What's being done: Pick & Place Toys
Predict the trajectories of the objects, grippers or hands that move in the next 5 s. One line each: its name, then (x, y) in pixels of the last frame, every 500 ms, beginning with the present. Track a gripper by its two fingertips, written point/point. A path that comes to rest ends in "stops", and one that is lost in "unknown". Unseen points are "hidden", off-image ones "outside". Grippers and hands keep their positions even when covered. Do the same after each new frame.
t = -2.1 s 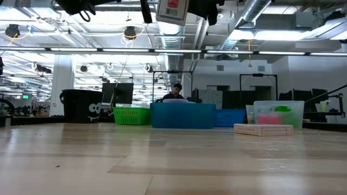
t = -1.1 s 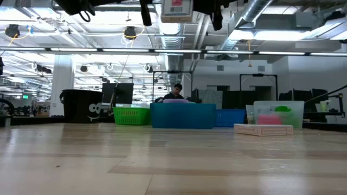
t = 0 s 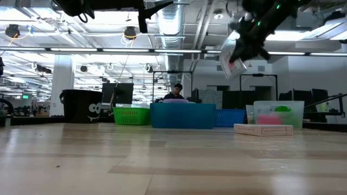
white and red playing card box: (233, 63) (221, 77) (219, 91) (222, 95) (227, 97) (227, 111) hidden hidden hidden hidden hidden
robot's left gripper: (173, 0)/outside outside outside outside outside outside (174, 1)/outside (175, 14)/outside (196, 30)/(197, 5) (199, 48)/(204, 28) (196, 58)/(200, 42)
robot's right gripper: (229, 62)/(231, 63) (219, 78)/(222, 79) (216, 91)/(219, 92) (223, 94)/(226, 95) (224, 95)/(228, 96) (221, 94)/(228, 96) (213, 69)/(220, 75) (218, 40)/(222, 45) (231, 33)/(235, 40) (256, 34)/(249, 41) (266, 91)/(250, 93)

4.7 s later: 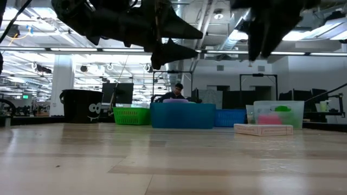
pale pink card box: (264, 129) (264, 129) (264, 129) (264, 129) (265, 124) (272, 122) (282, 131) (281, 119) (262, 90) (232, 73) (226, 93)
robot's left gripper: (198, 53)/(202, 36) (196, 58)/(200, 42) (188, 76)/(192, 63) (172, 99)/(176, 91) (164, 108)/(168, 102) (165, 107)/(169, 101) (165, 107)/(169, 100) (165, 107)/(169, 100) (164, 108)/(169, 101) (170, 77)/(176, 59) (164, 35)/(170, 17)
robot's right gripper: (263, 57)/(251, 61) (269, 107)/(250, 107) (265, 121)/(244, 119) (254, 121)/(234, 120) (269, 132)/(244, 127) (272, 138)/(247, 131) (269, 137)/(252, 131) (273, 133)/(264, 129) (239, 84)/(248, 85) (217, 62)/(233, 64) (214, 88)/(228, 89)

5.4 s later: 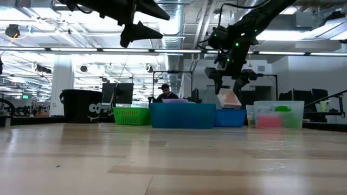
robot's left gripper: (163, 36)/(169, 20) (162, 36)/(169, 18) (162, 32)/(168, 12) (148, 22)/(151, 6) (116, 43)/(116, 23) (111, 44)/(112, 27) (108, 57)/(107, 47) (102, 76)/(101, 64) (103, 74)/(102, 61) stops
robot's right gripper: (216, 94)/(231, 94) (216, 94)/(231, 96) (211, 94)/(230, 97) (198, 45)/(209, 54) (223, 6)/(226, 24) (261, 33)/(252, 54) (268, 60)/(259, 75) (275, 66)/(262, 81) (273, 63)/(263, 82) stops

